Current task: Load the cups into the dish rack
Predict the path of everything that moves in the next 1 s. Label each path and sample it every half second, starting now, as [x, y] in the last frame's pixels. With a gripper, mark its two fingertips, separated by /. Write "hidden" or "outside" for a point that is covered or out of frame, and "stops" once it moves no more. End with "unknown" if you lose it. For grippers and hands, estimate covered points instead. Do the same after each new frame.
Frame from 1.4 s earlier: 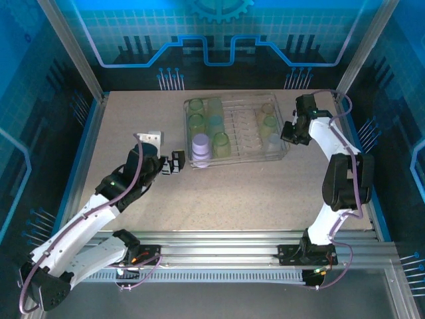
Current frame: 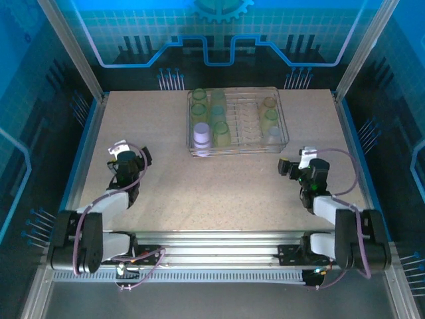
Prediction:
robot's left gripper: [118, 158]/[140, 149] [127, 154]/[149, 148] [138, 152]/[159, 151]
robot's right gripper: [284, 158]/[306, 159] [270, 154]/[292, 149] [273, 148]/[296, 145]

